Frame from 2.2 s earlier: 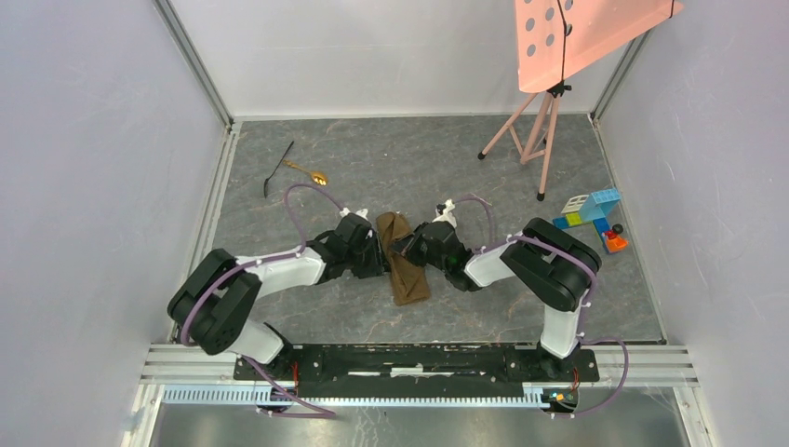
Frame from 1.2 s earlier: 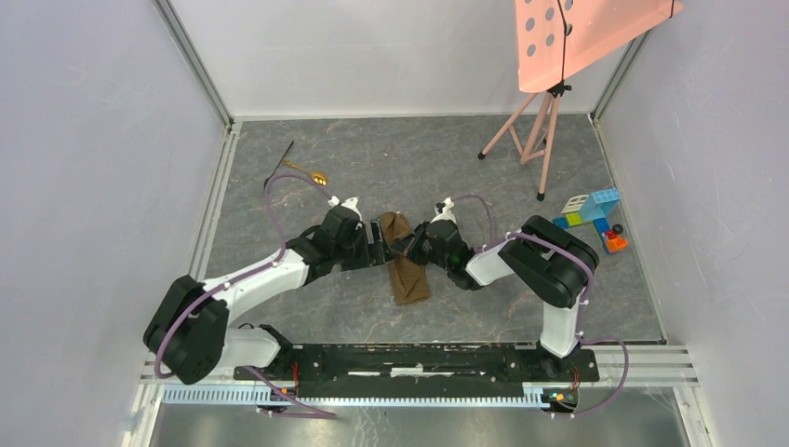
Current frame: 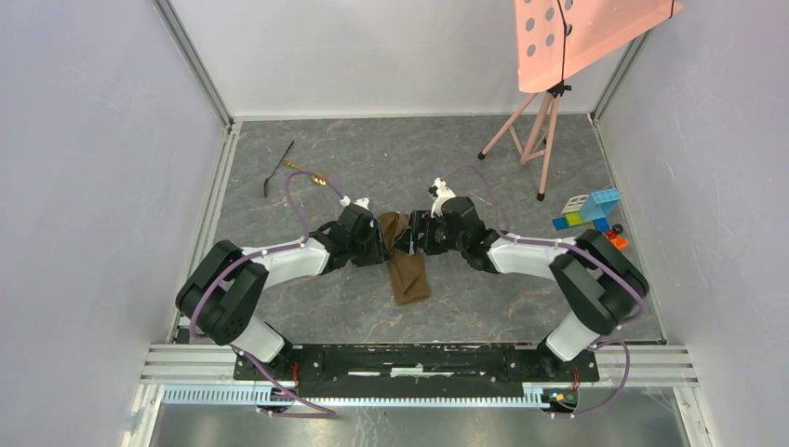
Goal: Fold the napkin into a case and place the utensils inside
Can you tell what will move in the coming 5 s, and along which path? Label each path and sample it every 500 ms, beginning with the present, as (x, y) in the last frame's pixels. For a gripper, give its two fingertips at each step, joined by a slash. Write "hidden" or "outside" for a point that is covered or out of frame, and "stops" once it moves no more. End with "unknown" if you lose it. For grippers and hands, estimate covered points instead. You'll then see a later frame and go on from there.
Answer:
robot's left gripper: (379, 259)/(388, 257) (387, 261)/(393, 259) (398, 266)/(401, 264) (398, 267)/(402, 265) (397, 268)/(401, 266) (365, 250)/(384, 244) (377, 233)/(385, 232) (382, 229)/(390, 229) (386, 228)/(386, 228) (381, 227)/(381, 227) (377, 232)/(377, 232)
robot's right gripper: (395, 246)/(415, 244) (401, 287)/(408, 283) (411, 268)/(429, 260) (403, 233)/(417, 231) (406, 230)/(408, 230) (404, 226)/(404, 226) (403, 227)/(403, 227) (403, 228)/(403, 228) (401, 228)/(401, 228) (387, 234)/(387, 234) (383, 236)/(388, 234)

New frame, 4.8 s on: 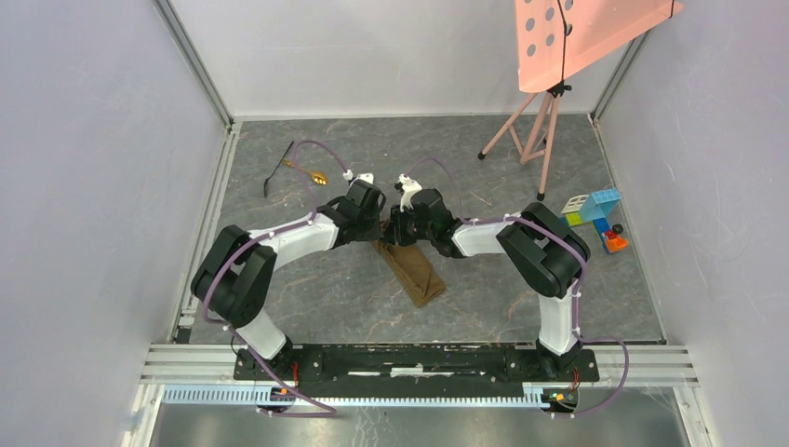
robot's left gripper: (377, 232)/(377, 232) (377, 233)/(377, 233) (375, 234)/(375, 234) (373, 234)/(373, 234) (374, 234)/(374, 234) (371, 234)/(371, 234) (373, 234)/(373, 234) (367, 237)/(374, 236) (351, 243)/(358, 240) (357, 246)/(368, 242) (351, 255)/(368, 248)
robot's right gripper: (382, 236)/(384, 236) (384, 230)/(392, 227) (378, 237)/(379, 237) (380, 240)/(386, 237) (384, 235)/(386, 234) (378, 237)/(382, 236) (382, 231)/(382, 231) (371, 236)/(373, 235) (376, 236)/(376, 236) (377, 241)/(383, 238) (385, 258)/(399, 242)

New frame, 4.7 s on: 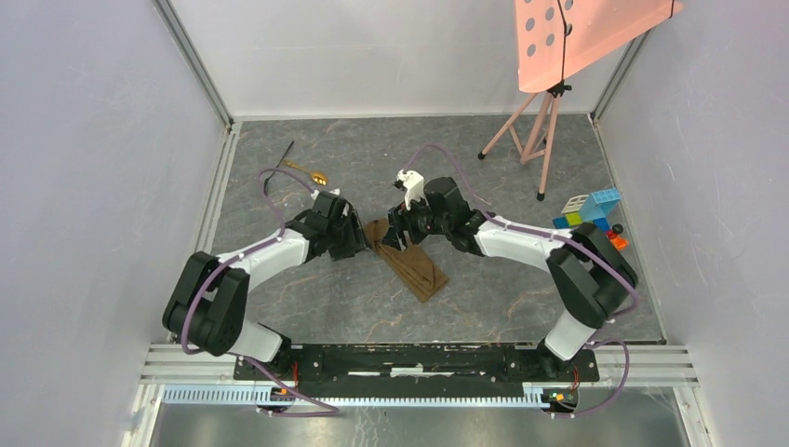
brown cloth napkin: (406, 261) (404, 262) (403, 264) (389, 273) (374, 285) (383, 280) (380, 275) (394, 265) (401, 261) (430, 251) (447, 249)
robot's left gripper: (355, 253)/(370, 247) (340, 261)/(358, 252) (337, 265)/(354, 255) (318, 256)/(336, 246) (309, 247)/(329, 237) (349, 253)/(366, 245) (358, 249)/(374, 241) (356, 240)/(376, 230) (369, 230)/(390, 221) (416, 268)/(436, 262) (421, 289)/(435, 286)
robot's right gripper: (383, 241)/(397, 228) (389, 266)/(402, 251) (391, 261)/(396, 255) (372, 261)/(372, 261) (369, 282)/(369, 282) (394, 262)/(405, 258) (408, 309)/(410, 306) (427, 274)/(438, 263) (415, 293)/(429, 286) (451, 219)/(469, 218) (459, 266)/(478, 262)

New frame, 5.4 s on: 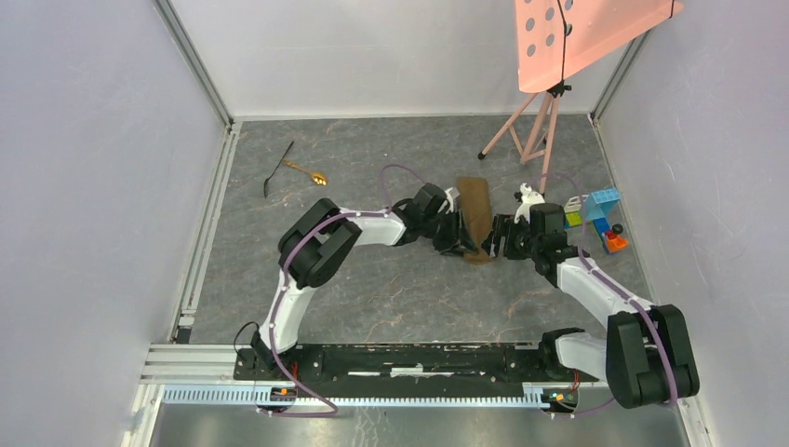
robot's left gripper: (468, 254)/(476, 252) (459, 232)/(465, 229) (483, 222)/(484, 222) (483, 215)/(485, 215) (483, 198)/(486, 196) (473, 189)/(476, 187) (440, 191)/(460, 182) (274, 168)/(300, 157) (254, 189)/(277, 182) (259, 191)/(268, 188) (270, 193)/(270, 193)
robot's right gripper: (483, 245)/(504, 244) (480, 227)/(488, 228) (472, 260)/(473, 261) (480, 226)/(484, 227) (476, 244)/(479, 244) (481, 238)/(484, 239) (477, 236)/(492, 235) (455, 251)/(473, 240) (457, 257)/(474, 245) (457, 258)/(474, 246) (453, 250)/(472, 238)

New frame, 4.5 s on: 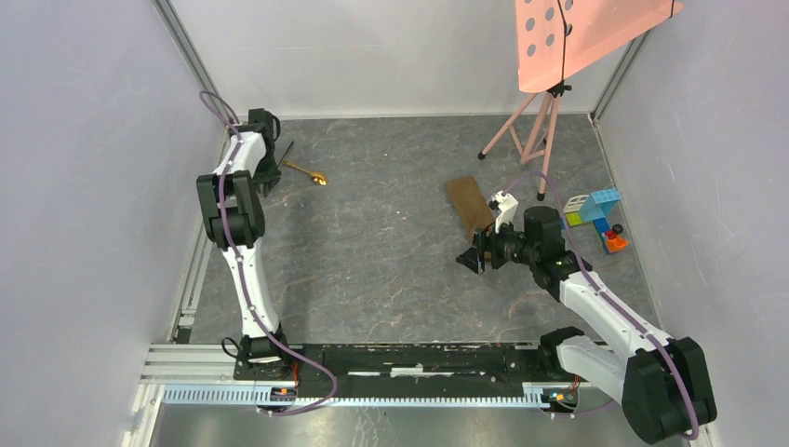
black fork: (277, 169) (275, 167) (365, 214) (412, 248) (420, 262) (419, 266) (419, 268) hidden (443, 179) (451, 173) (456, 182)
robot's left gripper: (259, 191)/(268, 189) (271, 192)/(271, 192) (352, 236)/(352, 236) (384, 285)/(384, 285) (385, 292)/(385, 292) (383, 297)/(383, 297) (382, 298)/(382, 298) (374, 294)/(390, 297) (356, 264)/(379, 259) (373, 292)/(393, 286) (383, 290)/(402, 285)
robot's right gripper: (457, 257)/(474, 246) (452, 249)/(471, 237) (422, 269)/(427, 239) (413, 281)/(406, 263) (402, 279)/(398, 270) (400, 280)/(397, 276) (400, 281)/(398, 277) (398, 275)/(398, 275) (438, 184)/(438, 184) (446, 160)/(446, 160) (452, 172)/(452, 172)

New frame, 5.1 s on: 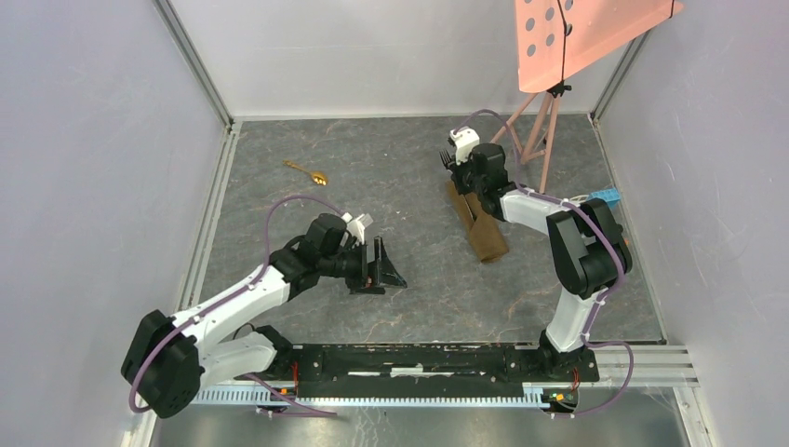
black fork: (457, 184) (459, 190) (463, 194) (465, 198) (466, 206) (467, 215) (468, 219) stops
robot's left gripper: (386, 290)/(405, 285) (436, 281)/(450, 282) (496, 252)/(496, 252) (493, 257)/(493, 257) (485, 260)/(485, 260) (484, 260)/(484, 260) (484, 260)/(484, 260) (459, 266)/(470, 265) (344, 211)/(357, 197) (302, 184)/(313, 166) (306, 181)/(312, 168)
robot's right gripper: (453, 175)/(453, 175) (456, 182)/(456, 182) (458, 185)/(458, 185) (463, 191)/(463, 191) (463, 200)/(463, 200) (466, 209)/(466, 209) (463, 213)/(466, 213) (465, 197)/(479, 195) (461, 220)/(479, 212) (465, 228)/(483, 218) (468, 233)/(486, 223)

